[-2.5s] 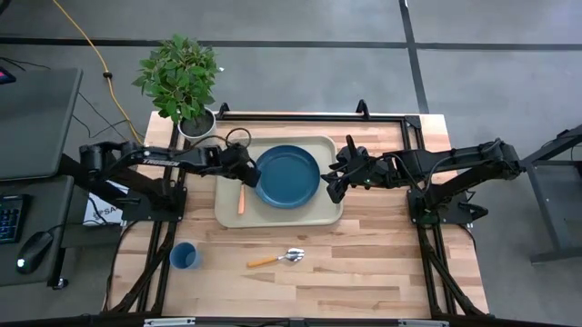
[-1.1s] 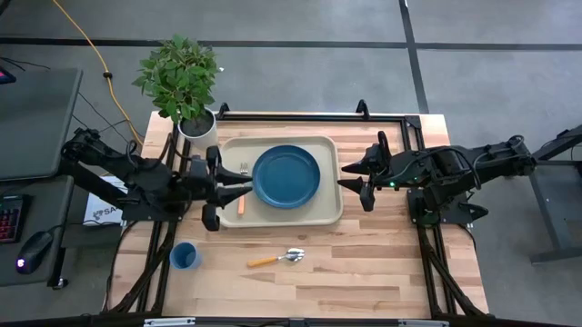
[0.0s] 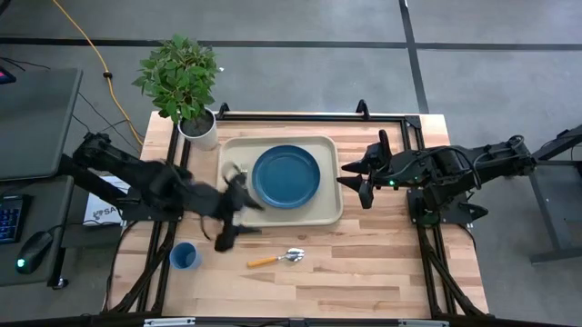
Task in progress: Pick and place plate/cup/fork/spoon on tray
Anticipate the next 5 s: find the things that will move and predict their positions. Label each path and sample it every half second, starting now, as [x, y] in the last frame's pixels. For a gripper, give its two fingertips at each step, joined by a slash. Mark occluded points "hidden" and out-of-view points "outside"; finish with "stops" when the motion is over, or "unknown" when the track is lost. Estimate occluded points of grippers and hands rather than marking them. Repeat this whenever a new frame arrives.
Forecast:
spoon with orange handle: [276, 258] [276, 258] [276, 258] [273, 256] [272, 238] [265, 239] [270, 223] [277, 206] [281, 204] [283, 203] [301, 202]
robot's left gripper: [264, 212]/[261, 232] [265, 258]/[265, 275] [263, 254]/[267, 270] [264, 259]/[264, 260] [260, 239]/[260, 239] [250, 240]/[250, 240] [259, 236]/[259, 236] [265, 214]/[265, 214] [268, 211]/[268, 211] [274, 216]/[274, 216] [279, 204]/[277, 206]
robot's right gripper: [338, 179]/[342, 169] [342, 182]/[346, 171] [344, 181]/[349, 171] [344, 181]/[349, 170] [344, 182]/[348, 171] [325, 211]/[324, 200] [293, 208]/[293, 194] [289, 204]/[288, 188] [289, 194]/[288, 178] [290, 194]/[288, 179] [312, 177]/[312, 177]

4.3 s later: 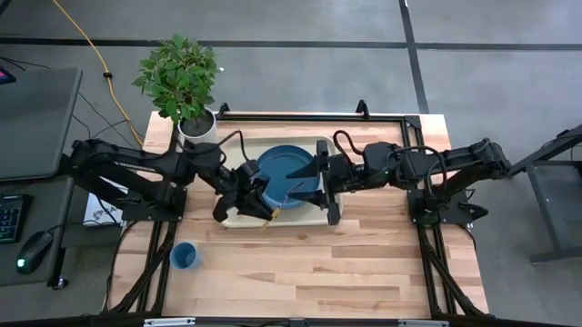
spoon with orange handle: [283, 203] [284, 203] [327, 199] [308, 200] [305, 189] [305, 185] [277, 169] [251, 175] [236, 182] [231, 185] [231, 187]
robot's left gripper: [273, 216]/[273, 216] [275, 212]/[274, 213] [288, 178]/[285, 185] [304, 192]/[302, 208] [303, 200]/[302, 210] [298, 201]/[298, 202] [270, 187]/[270, 187] [257, 197]/[257, 197] [233, 198]/[233, 198] stops
robot's right gripper: [290, 195]/[288, 178] [296, 187]/[296, 186] [337, 178]/[337, 178] [313, 185]/[313, 185] [309, 176]/[309, 176] [314, 172]/[314, 172] [335, 172]/[338, 161] [313, 195]/[315, 187] stops

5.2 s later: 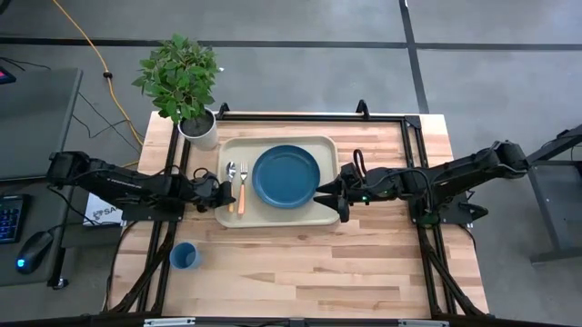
robot's left gripper: [234, 202]/[234, 202] [232, 202]/[234, 201] [231, 203]/[235, 201] [227, 203]/[232, 202] [227, 205]/[231, 204] [226, 202]/[230, 201] [224, 198]/[229, 197] [236, 158]/[238, 159] [217, 163]/[216, 165] [223, 169]/[223, 169] [224, 168]/[224, 168]
robot's right gripper: [314, 199]/[316, 191] [314, 199]/[316, 191] [314, 199]/[316, 191] [314, 199]/[316, 191] [314, 199]/[316, 191] [314, 199]/[316, 191] [314, 200]/[316, 192] [317, 194]/[317, 185] [331, 182]/[328, 173] [347, 161]/[346, 153] [337, 156]/[337, 156]

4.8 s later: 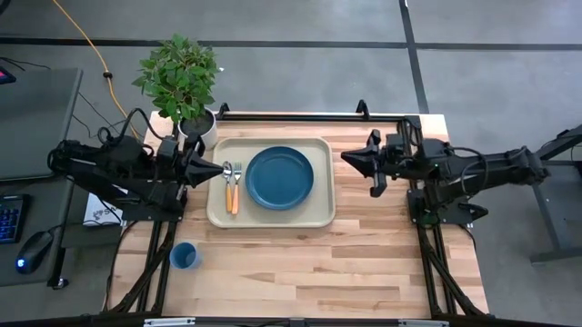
blue cup: [185, 256] [185, 256] [185, 256] [185, 256] [185, 256] [185, 256] [186, 256] [193, 258] [206, 259] [251, 216] [294, 164]
robot's left gripper: [224, 170]/[224, 170] [223, 168]/[223, 168] [222, 179]/[222, 179] [209, 226]/[207, 230] [192, 241]/[186, 254] [189, 240]/[184, 253] [189, 241]/[185, 254] [192, 249]/[189, 259] [196, 255]/[196, 256] [245, 211]/[245, 211] [286, 156]/[286, 156]
robot's right gripper: [342, 154]/[342, 154] [330, 155]/[330, 155] [323, 157]/[323, 157] [322, 158]/[322, 158] [322, 156]/[322, 156] [322, 157]/[322, 157] [323, 158]/[323, 158] [323, 158]/[323, 158] [323, 158]/[323, 158] [337, 151]/[337, 151] [330, 155]/[330, 155]

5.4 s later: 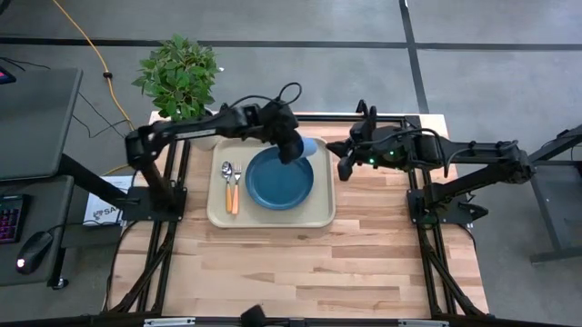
robot's left gripper: [294, 138]/[294, 138] [306, 141]/[306, 141] [301, 144]/[301, 144] [301, 146]/[301, 147] [304, 142]/[305, 147] [308, 137]/[311, 145] [313, 123]/[317, 132] [317, 135]/[318, 139] [276, 173]/[276, 173] [226, 175]/[226, 175] [219, 187]/[219, 187]
robot's right gripper: [326, 147]/[326, 147] [329, 141]/[329, 141] [329, 141]/[329, 141] [329, 141]/[329, 141] [329, 141]/[329, 141] [329, 141]/[329, 141] [329, 141]/[330, 141] [348, 143]/[348, 143] [351, 151]/[351, 151] [347, 151]/[347, 151] [347, 153]/[347, 153]

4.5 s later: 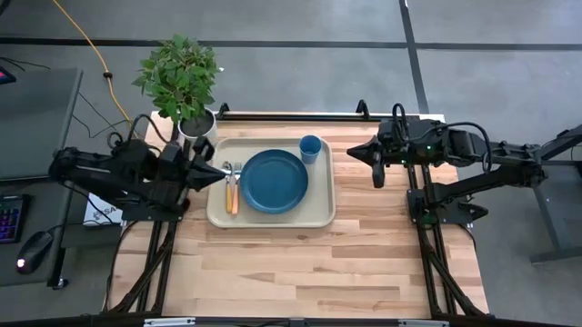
robot's left gripper: [226, 175]/[226, 175] [219, 187]/[219, 187] [218, 176]/[218, 176] [213, 180]/[213, 180] [211, 187]/[211, 187] [212, 186]/[212, 186] [213, 187]/[213, 187] [199, 185]/[199, 185] [218, 195]/[218, 195] [225, 200]/[225, 200] [228, 197]/[228, 197]
robot's right gripper: [347, 151]/[347, 151] [347, 153]/[347, 153] [347, 154]/[347, 154] [347, 154]/[347, 154] [348, 155]/[348, 155] [355, 165]/[355, 165] [365, 159]/[365, 159] [364, 154]/[364, 154] [363, 152]/[363, 152] [364, 155]/[364, 155] [385, 160]/[385, 160]

